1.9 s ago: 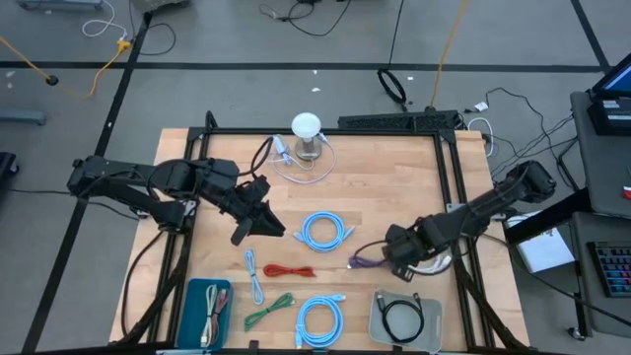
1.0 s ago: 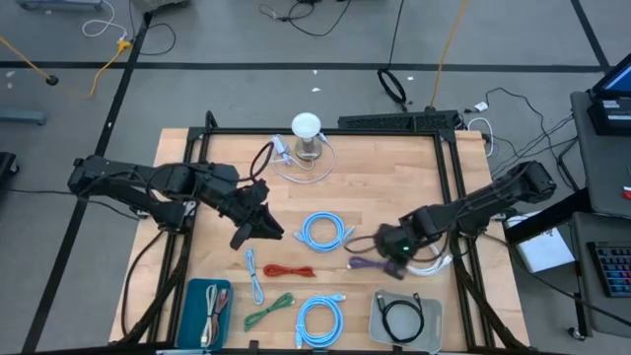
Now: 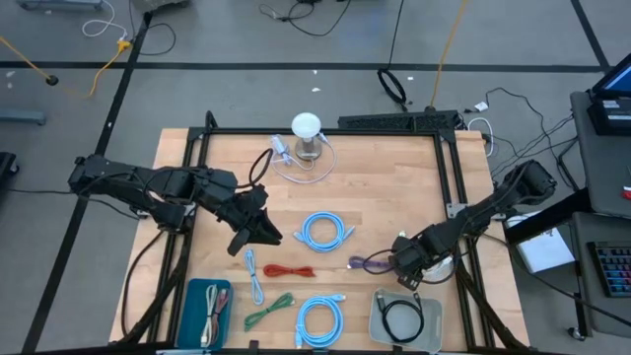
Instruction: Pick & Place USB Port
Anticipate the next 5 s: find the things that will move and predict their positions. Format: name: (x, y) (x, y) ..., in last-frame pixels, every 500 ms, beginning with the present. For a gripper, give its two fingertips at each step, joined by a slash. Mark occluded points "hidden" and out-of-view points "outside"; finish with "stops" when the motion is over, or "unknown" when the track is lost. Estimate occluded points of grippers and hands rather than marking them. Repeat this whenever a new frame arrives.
white coiled cable: (425, 256) (421, 252) (418, 248) (416, 257) (417, 290) (416, 307) (415, 312) stops
gray tray: (405, 321) (405, 321) (405, 321) (406, 321) (407, 321) (409, 320) (412, 320) (415, 320) stops
black coiled cable: (401, 319) (401, 319) (401, 319) (402, 319) (404, 319) (407, 319) (410, 319) (413, 318) stops
robot's left gripper: (283, 238)/(281, 243) (283, 238)/(281, 243) (284, 230)/(283, 235) (311, 231)/(311, 230) (337, 251)/(337, 250) stops
robot's right gripper: (413, 274)/(420, 264) (421, 268)/(422, 267) (413, 264)/(414, 262) (413, 287)/(414, 285) (422, 324)/(422, 322) (423, 327)/(423, 324) (426, 339)/(426, 336) (421, 339)/(421, 337) (421, 343)/(421, 341) (419, 345)/(420, 339) (410, 330)/(412, 319)

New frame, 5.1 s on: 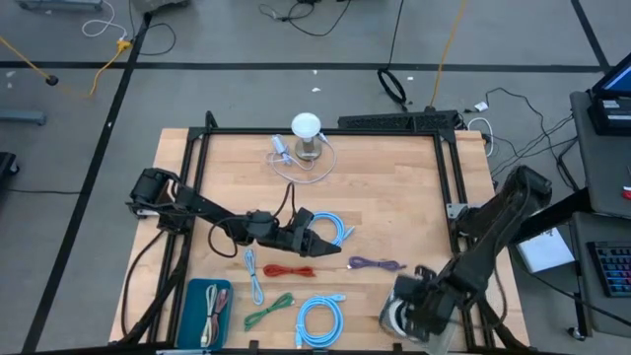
purple bundled cable: (376, 263) (376, 263) (376, 263) (376, 263) (374, 263) (351, 219) (334, 185) (332, 184) (319, 194) (297, 209) (261, 224)
robot's left gripper: (340, 251)/(339, 250) (327, 254)/(328, 258) (300, 224)/(301, 231) (293, 221)/(294, 228) (294, 221)/(295, 228) (305, 206)/(307, 212) (311, 187)/(313, 193) (320, 179)/(319, 188) (323, 175)/(321, 186) (321, 183)/(321, 183) (288, 195)/(288, 196)
robot's right gripper: (405, 317)/(407, 306) (381, 250)/(386, 240) (380, 259)/(383, 250) (380, 270)/(381, 260) (379, 269)/(380, 263) (346, 224)/(346, 223) (333, 179)/(334, 179) (332, 188)/(332, 188) (312, 205)/(312, 205) (300, 210)/(301, 208) (311, 214)/(312, 204)

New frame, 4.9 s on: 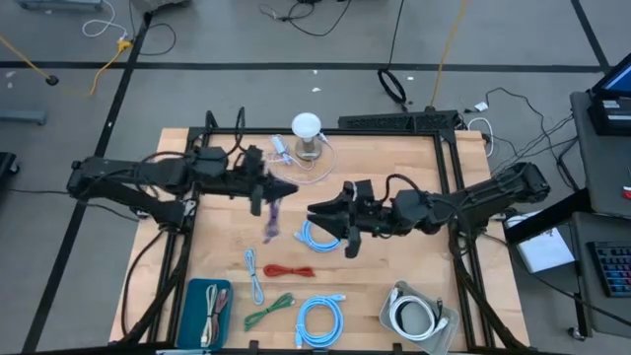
purple bundled cable: (273, 213) (212, 269) (188, 309) (193, 330) (197, 327) (199, 323) (202, 319) stops
robot's left gripper: (299, 188)/(299, 189) (250, 241)/(250, 241) (215, 279)/(215, 279) (221, 301)/(221, 301) (217, 299)/(218, 300) (217, 293)/(217, 293) (212, 290)/(219, 293) (220, 270)/(226, 274) (255, 252)/(259, 259) (270, 256)/(270, 264) (283, 266)/(281, 274)
robot's right gripper: (307, 214)/(307, 207) (315, 211)/(318, 198) (315, 213)/(318, 199) (315, 211)/(318, 198) (315, 213)/(318, 200) (315, 214)/(318, 201) (315, 212)/(318, 199) (315, 213)/(318, 200) (320, 219)/(325, 206) (333, 220)/(340, 209) (333, 218)/(342, 207)

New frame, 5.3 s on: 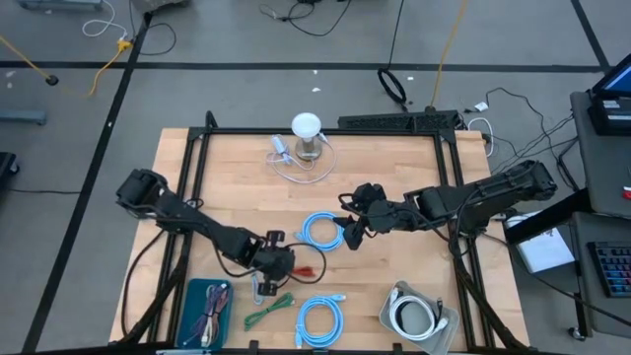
red bundled cable: (289, 270) (289, 270) (290, 269) (293, 253) (238, 262) (230, 304) hidden hidden hidden (220, 316) (220, 316)
robot's left gripper: (287, 264)/(286, 272) (288, 265)/(287, 273) (285, 274)/(284, 281) (292, 256)/(292, 256) (239, 264)/(240, 264) (226, 305)/(227, 305) (207, 305)/(208, 305) (205, 316)/(206, 316) (205, 312)/(209, 312) (202, 312)/(214, 314) (223, 274)/(232, 276)
robot's right gripper: (333, 218)/(342, 207) (333, 218)/(342, 207) (333, 218)/(341, 207) (330, 217)/(338, 207) (330, 225)/(337, 213) (335, 236)/(339, 222) (338, 241)/(342, 226) (339, 243)/(343, 228) (339, 243)/(342, 228) (337, 243)/(340, 228) (331, 250)/(333, 236)

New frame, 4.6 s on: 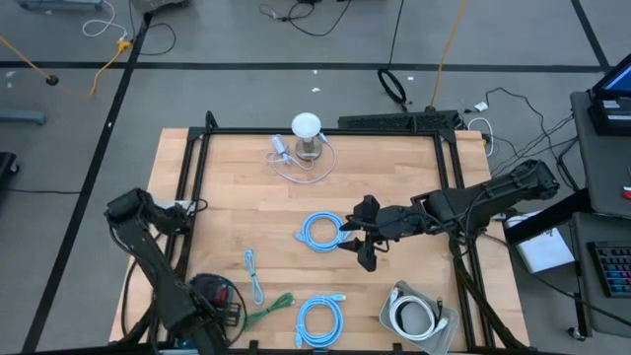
light blue bundled cable: (253, 276) (253, 276) (253, 276) (253, 276) (253, 276) (253, 276) (250, 273) (235, 279) (208, 306) (200, 319) (199, 318)
robot's left gripper: (200, 308)/(212, 309) (231, 267)/(239, 268) (223, 262)/(230, 264) (244, 266)/(251, 268) (243, 262)/(254, 267) (243, 265)/(253, 270) (248, 267)/(250, 268) (256, 248)/(256, 248) (205, 296)/(205, 296) (204, 306)/(204, 306) (197, 305)/(197, 305)
robot's right gripper: (337, 245)/(340, 230) (325, 251)/(327, 237) (313, 242)/(318, 231) (311, 236)/(318, 226) (307, 233)/(311, 225) (305, 234)/(310, 224) (304, 237)/(310, 226) (302, 236)/(307, 226) (302, 233)/(308, 223) stops

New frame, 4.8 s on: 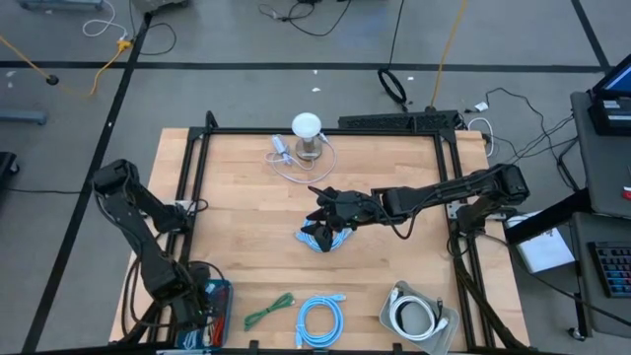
blue coiled cable: (323, 232) (323, 232) (323, 232) (323, 232) (323, 232) (323, 231) (322, 230) (321, 229) (320, 229) (319, 229) (313, 245)
robot's left gripper: (198, 307)/(198, 307) (195, 306)/(204, 309) (227, 281)/(235, 285) (255, 244)/(260, 249) (288, 221)/(293, 223) (305, 226)/(314, 229) (309, 219)/(320, 226) (299, 211)/(309, 221) (303, 222)/(307, 225) (312, 211)/(313, 212) (299, 228)/(300, 230)
robot's right gripper: (301, 228)/(307, 218) (302, 231)/(307, 221) (297, 235)/(301, 225) (290, 239)/(289, 230) (338, 233)/(344, 219) (357, 232)/(365, 221) (355, 233)/(362, 222) (353, 231)/(361, 220) (352, 232)/(360, 220) (353, 229)/(362, 220) (335, 236)/(341, 231)

